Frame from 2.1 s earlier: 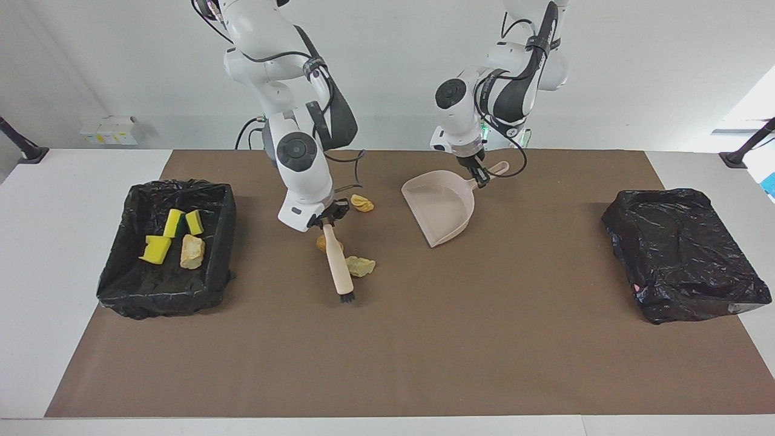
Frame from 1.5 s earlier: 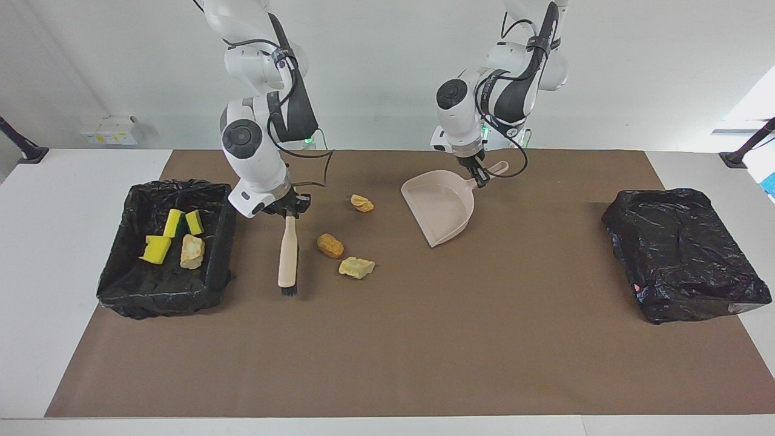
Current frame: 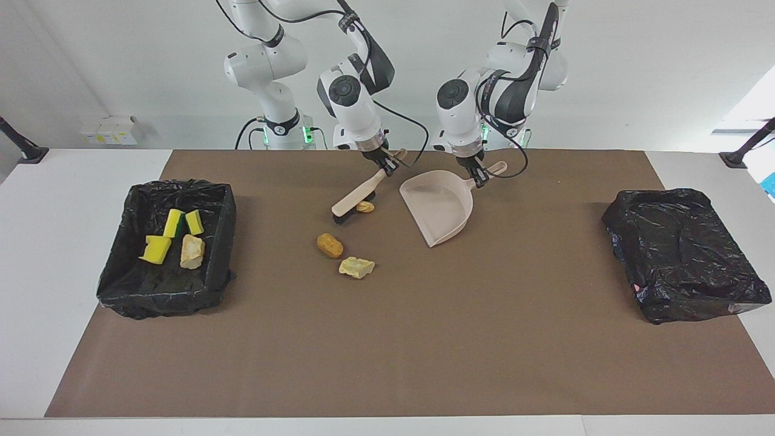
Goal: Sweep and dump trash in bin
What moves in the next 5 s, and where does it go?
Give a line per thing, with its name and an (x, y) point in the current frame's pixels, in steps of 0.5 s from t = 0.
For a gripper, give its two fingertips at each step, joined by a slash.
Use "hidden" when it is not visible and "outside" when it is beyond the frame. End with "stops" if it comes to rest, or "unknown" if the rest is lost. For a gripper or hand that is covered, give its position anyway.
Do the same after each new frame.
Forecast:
beige hand brush: (362, 191) (369, 227) (356, 235) (322, 243) (308, 254) (317, 261) (366, 242) (408, 215) (418, 210) (398, 202) (381, 192)
golden food scrap: (363, 206) (374, 223) (379, 223) (379, 218) (379, 220) (379, 223) (389, 215) (420, 193) stops
orange-brown nugget: (329, 246) (329, 246) (329, 246) (329, 246) (329, 246) (334, 244) (368, 226) (403, 206) (407, 206) stops
pale yellow food scrap: (356, 266) (355, 280) (352, 278) (352, 276) (352, 278) (357, 276) (392, 252) (428, 225) stops
robot's right gripper: (385, 169)/(390, 174) (396, 205)/(402, 209) (385, 210)/(392, 214) (332, 208)/(341, 211) (278, 224)/(287, 222) (294, 235)/(302, 232) (348, 215)/(356, 212) (394, 188)/(402, 185) (411, 184)/(419, 182) (383, 172)/(391, 170) (367, 165)/(375, 164)

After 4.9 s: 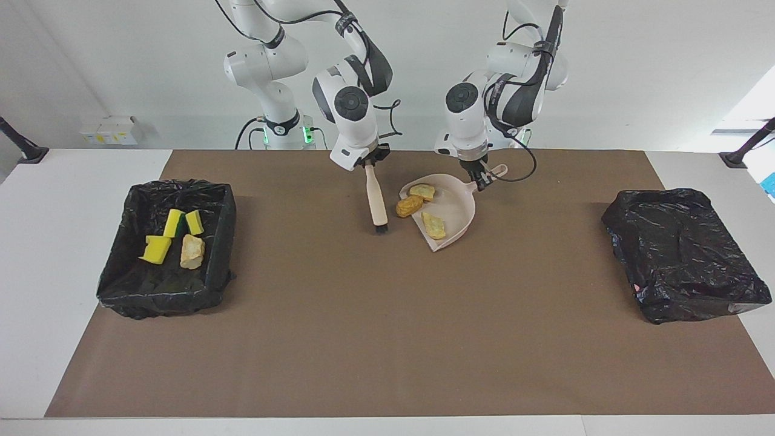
beige hand brush: (375, 194) (405, 185) (386, 193) (372, 199) (385, 193) (408, 180) (415, 182) stops
pale pink dustpan: (442, 207) (442, 207) (441, 206) (460, 204) (503, 198) (581, 194) (665, 214) (704, 228) (720, 226) (733, 219) (751, 210)
golden food scrap: (421, 191) (431, 190) (431, 190) (450, 186) (491, 178) (562, 173) (642, 194) (676, 207) (688, 207) (695, 203) (654, 222)
orange-brown nugget: (409, 206) (428, 206) (430, 205) (447, 201) (489, 194) (567, 190) (651, 210) (685, 224) (685, 227) (676, 228) (660, 247)
pale yellow food scrap: (434, 225) (433, 226) (431, 224) (445, 222) (489, 216) (575, 214) (664, 233) (696, 247) (701, 247) (704, 244) (681, 260)
robot's left gripper: (475, 183)/(480, 190) (475, 183)/(480, 190) (476, 184)/(481, 191) (495, 189)/(499, 197) (544, 174)/(551, 182) (630, 160)/(640, 168) (708, 181)/(721, 189) (752, 198)/(764, 206) outside outside outside
robot's right gripper: (364, 166)/(372, 165) (396, 158)/(404, 155) (379, 163)/(387, 162) (362, 171)/(371, 170) (377, 166)/(385, 165) (402, 154)/(410, 154) (408, 158)/(416, 158) (412, 159)/(419, 159) (408, 158)/(427, 157) (388, 158)/(419, 157) (348, 177)/(382, 173)

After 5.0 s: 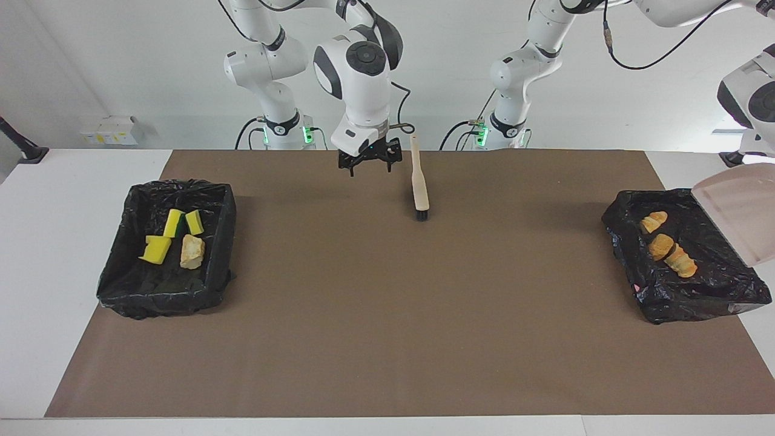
pale pink dustpan: (751, 210) (666, 227) (578, 243) (506, 256) (462, 281) (438, 292) (424, 296) stops
golden food scrap: (654, 222) (641, 211) stops
robot's left gripper: outside (720, 192)/(729, 202) (606, 198)/(617, 205) (517, 207)/(530, 210) (446, 239)/(458, 239) (417, 249)/(428, 249) (412, 252)/(425, 251) (426, 246)/(461, 243) (509, 210)/(548, 207) (571, 144)/(614, 146) (589, 130)/(633, 132)
robot's right gripper: (348, 177)/(382, 173) (285, 201)/(323, 192) (223, 208)/(264, 203) (170, 195)/(214, 195) (161, 169)/(204, 173) (154, 168)/(197, 171) (156, 165)/(199, 167) (162, 165)/(205, 167) stops

